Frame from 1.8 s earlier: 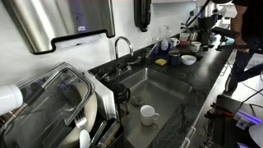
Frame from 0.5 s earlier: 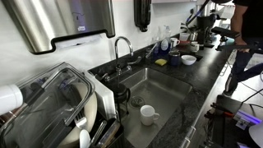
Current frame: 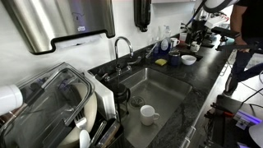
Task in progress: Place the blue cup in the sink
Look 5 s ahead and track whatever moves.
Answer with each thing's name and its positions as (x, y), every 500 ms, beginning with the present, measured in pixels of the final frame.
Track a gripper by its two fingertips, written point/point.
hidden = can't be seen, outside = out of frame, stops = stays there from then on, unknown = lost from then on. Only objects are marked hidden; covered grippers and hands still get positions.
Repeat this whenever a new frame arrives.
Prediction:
blue cup: (174, 58) (174, 58) (174, 58) (174, 58) (174, 58) (174, 58) (174, 58) (173, 58) (172, 58) (171, 57) (169, 61)
gripper: (198, 44)/(189, 49) (187, 50)/(175, 51) (185, 50)/(173, 50) (183, 51)/(171, 51) (179, 55)/(167, 54) (178, 57)/(167, 56) (175, 60)/(168, 59) (171, 60)/(169, 60) (171, 59)/(169, 59) (172, 58)/(170, 58) (173, 61)/(171, 62)

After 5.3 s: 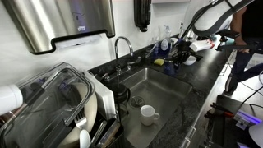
blue cup: (169, 67) (170, 68) (164, 69) (153, 80) (149, 84) (144, 89) (141, 93) (138, 97) stops
gripper: (178, 67)/(176, 68) (179, 69)/(177, 70) (173, 70)/(172, 71) (162, 82)/(161, 83) (157, 85)/(157, 86) (152, 91)/(152, 92) (149, 94)/(149, 96) (146, 97)/(146, 99) stops

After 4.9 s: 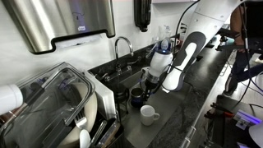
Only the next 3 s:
gripper: (145, 97)/(145, 99) (145, 97)/(144, 99) (145, 94)/(143, 101) (145, 93)/(143, 101) (146, 89)/(142, 98) (156, 86)/(152, 95) (167, 86)/(162, 95)

